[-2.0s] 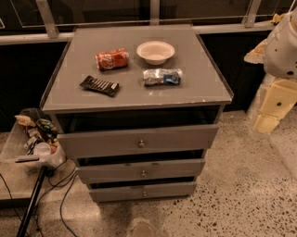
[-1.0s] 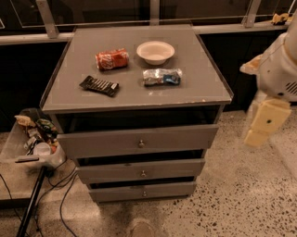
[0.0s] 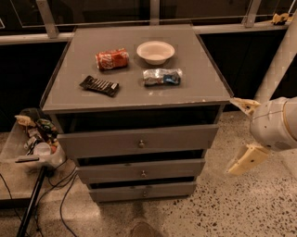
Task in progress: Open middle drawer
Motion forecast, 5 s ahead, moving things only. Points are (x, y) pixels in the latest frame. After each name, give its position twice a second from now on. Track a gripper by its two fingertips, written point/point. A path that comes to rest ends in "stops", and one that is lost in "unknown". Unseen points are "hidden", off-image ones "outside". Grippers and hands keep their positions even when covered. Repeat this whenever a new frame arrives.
robot gripper: (230, 100)/(229, 173) (225, 104)/(227, 176) (210, 119)/(216, 185) (198, 134)/(206, 194) (190, 143)/(197, 203) (188, 146)/(192, 205) (189, 144)/(191, 202) (184, 147)/(186, 203) (180, 151)/(181, 204) (176, 155)/(177, 204) (175, 157)/(175, 203)

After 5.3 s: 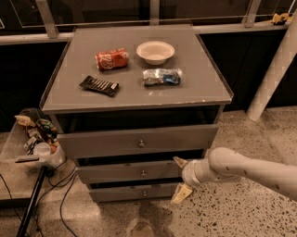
robot gripper: (174, 158)/(174, 203) (175, 157)/(173, 201) (176, 154)/(173, 198) (178, 152)/(174, 193) (179, 152)/(174, 191) (178, 152)/(173, 186) (177, 154)/(172, 181) (176, 156)/(172, 177) (174, 158)/(171, 172) stops

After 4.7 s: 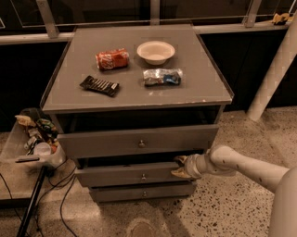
gray wooden drawer with knob: (140, 170) (140, 171) (140, 173) (140, 173) (140, 173) (140, 173) (140, 174) (140, 176) (139, 179) stops
robot gripper: (174, 158)/(171, 172) (174, 159)/(172, 173) (174, 162)/(172, 176) (174, 163)/(172, 176) (174, 163)/(172, 176) (174, 161)/(171, 184) (176, 161)/(172, 187) (176, 170)/(173, 184) (176, 176)/(174, 190) (176, 180)/(175, 194) (177, 179)/(175, 193)

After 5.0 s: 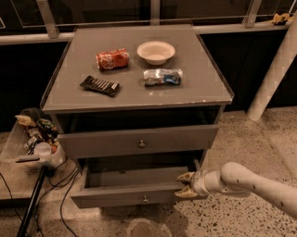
gray wooden drawer with knob: (139, 181) (139, 180) (139, 180) (139, 184) (138, 186) (139, 186) (139, 186) (139, 186) (139, 187) stops
robot gripper: (177, 179)/(175, 193) (181, 171)/(176, 195) (182, 173)/(179, 202) (182, 182)/(179, 200) (182, 188)/(180, 204) (183, 189)/(181, 205) (183, 189)/(181, 205) (184, 190)/(182, 205) (185, 191)/(183, 206) (186, 192)/(183, 207) (187, 194)/(186, 208)

